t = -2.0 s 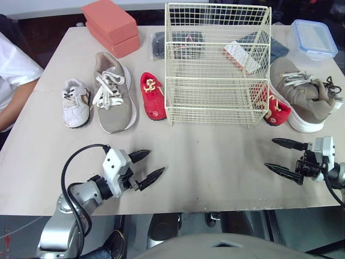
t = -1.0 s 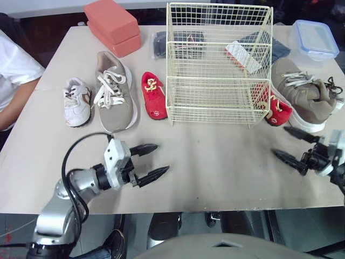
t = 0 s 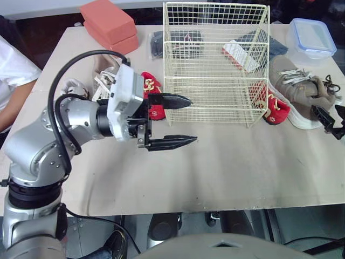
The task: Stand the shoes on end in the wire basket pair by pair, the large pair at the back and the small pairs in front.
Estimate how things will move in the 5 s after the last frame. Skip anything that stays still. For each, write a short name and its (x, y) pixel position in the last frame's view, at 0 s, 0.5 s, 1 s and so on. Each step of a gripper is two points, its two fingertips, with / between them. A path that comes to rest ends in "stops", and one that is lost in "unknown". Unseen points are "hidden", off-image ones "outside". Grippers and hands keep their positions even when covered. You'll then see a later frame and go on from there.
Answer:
large taupe sneaker: (301, 94) (299, 92) hidden (241, 24) (224, 79) (209, 117) (203, 126) (202, 132) (224, 60) (223, 57) (222, 57)
left gripper: (192, 103)/(197, 138) (199, 90)/(208, 125) (195, 85)/(204, 119) (179, 69)/(185, 108) (173, 78)/(174, 120) (183, 98)/(179, 137) (190, 108)/(188, 136) (189, 110)/(194, 124) (193, 56)/(205, 64) (198, 53)/(206, 65) (197, 53)/(205, 68)
right gripper: (335, 105)/(312, 106) (326, 106)/(315, 106) outside (307, 46)/(305, 50) (281, 84)/(279, 84) (257, 108)/(254, 107) (254, 91)/(250, 114) (263, 54)/(256, 118) (288, 28)/(272, 60) (266, 29)/(238, 39) (259, 30)/(245, 34)

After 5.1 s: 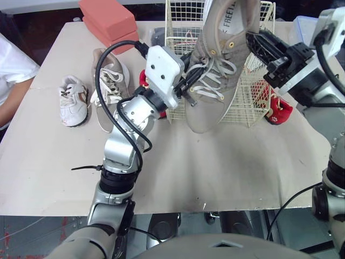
large taupe sneaker: (222, 57) (237, 35) (252, 12) (258, 11) (254, 21) (253, 29) (252, 35) (248, 37) stops
left gripper: (197, 53)/(205, 68) (188, 54)/(202, 73) (179, 55)/(199, 78) (165, 28)/(192, 52) (160, 13)/(189, 40) (159, 12)/(188, 40) (160, 15)/(188, 42) (152, 26)/(179, 51) (115, 41)/(141, 54) (84, 55)/(106, 56) (89, 71)/(101, 66)
right gripper: (258, 30)/(246, 33) outside outside (299, 0)/(291, 0) (301, 0)/(292, 0) (294, 11)/(285, 11) (287, 22)/(277, 23) (299, 27)/(274, 35) (272, 55)/(246, 75) (236, 82)/(218, 112) (234, 89)/(216, 119)

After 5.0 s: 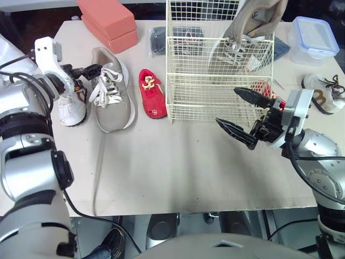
large taupe sneaker: (114, 93) (112, 92) (107, 95) (96, 87) (80, 40) (124, 16) hidden (196, 7) (195, 17) (193, 31) (194, 36)
left gripper: (89, 71)/(101, 66) (100, 79)/(105, 78) (94, 83)/(98, 83) (81, 75)/(84, 76) (46, 28)/(51, 31) outside outside outside (168, 0)/(175, 0) (164, 0)/(177, 2) (161, 14)/(188, 22)
right gripper: (234, 89)/(216, 119) (232, 90)/(213, 120) (230, 91)/(212, 123) (229, 90)/(212, 123) (231, 80)/(215, 114) (245, 67)/(224, 98) (266, 57)/(239, 82) (272, 58)/(245, 81) (283, 54)/(253, 77) (287, 50)/(256, 73) (294, 55)/(262, 76)

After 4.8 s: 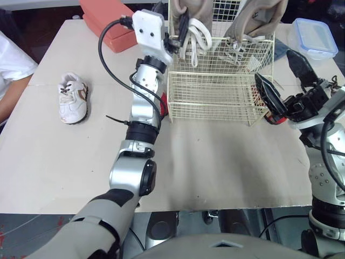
small red shoe: (271, 104) (271, 104) (271, 104) (269, 100) (268, 98) (269, 99) (263, 103) (247, 111) (232, 119) (219, 125) (219, 117)
left gripper: (161, 2)/(187, 9) (160, 32)/(190, 41) (181, 60)/(197, 89) (193, 85)/(204, 113) (199, 95)/(208, 124) (202, 96)/(210, 126) (204, 97)/(210, 127) (203, 99)/(207, 129) (203, 101)/(204, 131) (204, 108)/(204, 132) (208, 110)/(210, 123)
right gripper: (288, 50)/(256, 73) (303, 62)/(271, 79) (304, 111)/(280, 120) (292, 113)/(281, 116) (292, 109)/(280, 113) (292, 104)/(278, 109) (278, 106)/(273, 108) (266, 113)/(261, 113) (253, 119)/(249, 118) (241, 123)/(238, 121) (245, 111)/(238, 125)

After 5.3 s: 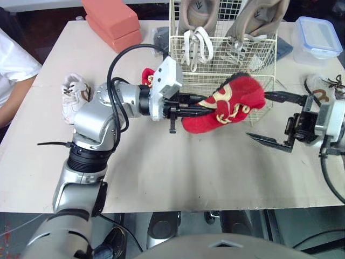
small red shoe: (226, 104) (235, 93) (242, 82) (266, 41) (259, 55) (251, 68) stops
small red shoe: (153, 96) (153, 96) (153, 96) (153, 96) (153, 96) (153, 96) (153, 96) (153, 95) (151, 91) (137, 77) (129, 57)
left gripper: (212, 99)/(215, 111) (218, 90)/(223, 103) (212, 84)/(221, 107) (193, 68)/(205, 94) (184, 65)/(199, 90) (176, 62)/(192, 86) (139, 60)/(157, 69) (132, 71)/(147, 73) (142, 77)/(150, 75) (126, 67)/(132, 68) (114, 47)/(118, 49)
right gripper: (260, 95)/(246, 133) (258, 87)/(241, 100) (262, 80)/(254, 87) (288, 40)/(279, 44) (287, 49)/(269, 54) (286, 58)/(259, 65) (291, 72)/(267, 89) (260, 94)/(242, 123) (246, 95)/(229, 128) (245, 92)/(227, 126) (247, 87)/(227, 121)

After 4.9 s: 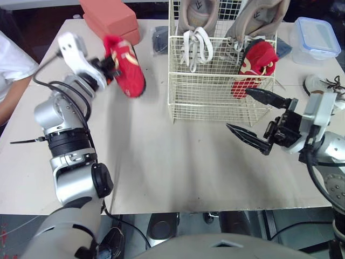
small red shoe: (126, 66) (144, 21) (181, 30) (182, 38) (184, 52) (187, 58) (188, 60) (187, 61) (184, 61) stops
left gripper: (114, 59)/(118, 62) (114, 0)/(122, 0) (151, 4)/(162, 3) (161, 23)/(170, 29) (165, 42)/(173, 46) (163, 54)/(183, 61) (160, 60)/(187, 70) (168, 60)/(191, 79) (182, 62)/(199, 93) (193, 70)/(207, 105) (199, 76)/(212, 111)
right gripper: (245, 90)/(226, 124) (252, 74)/(231, 108) (268, 70)/(241, 100) (271, 68)/(244, 98) (272, 73)/(245, 100) (272, 74)/(244, 101) (278, 74)/(251, 100) (309, 86)/(285, 101) (343, 102)/(324, 103) (333, 101)/(321, 101) (327, 100)/(319, 100)

